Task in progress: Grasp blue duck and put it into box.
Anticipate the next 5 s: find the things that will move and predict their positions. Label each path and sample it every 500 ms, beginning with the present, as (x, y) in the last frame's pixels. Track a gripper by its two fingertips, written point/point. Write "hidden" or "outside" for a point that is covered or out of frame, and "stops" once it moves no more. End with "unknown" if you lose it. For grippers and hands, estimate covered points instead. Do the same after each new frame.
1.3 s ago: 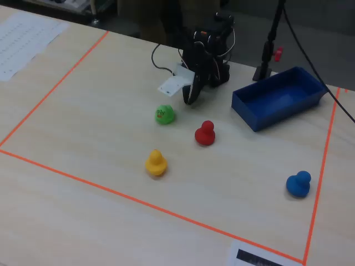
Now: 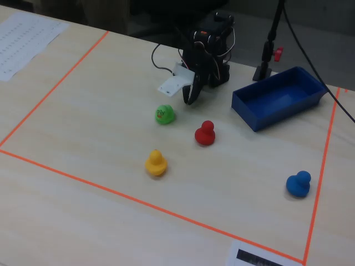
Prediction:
gripper: (188, 104)/(188, 104) (188, 104)/(188, 104) (188, 104)/(188, 104) (187, 104)/(189, 105) (189, 90)/(200, 95) (235, 104)/(263, 110) (283, 142)/(313, 146) (291, 161)/(324, 160) (298, 175)/(331, 172) (287, 184)/(317, 184) (287, 184)/(315, 185)

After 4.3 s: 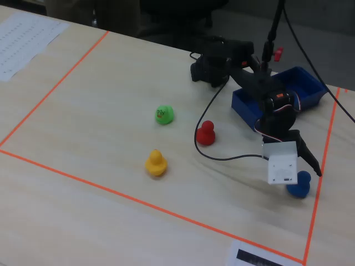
blue rubber duck: (298, 185) (298, 185) (297, 184) (289, 165) (268, 117) (251, 88) hidden hidden (267, 100) stops
gripper: (288, 183)/(319, 182) (287, 184)/(317, 184) (289, 185)/(305, 186) (282, 177)/(289, 177) (260, 113)/(266, 113) (241, 85)/(246, 86) (253, 84)/(258, 85) (265, 84)/(270, 85) (262, 85)/(290, 89) (192, 81)/(192, 81) (184, 107)/(184, 107)

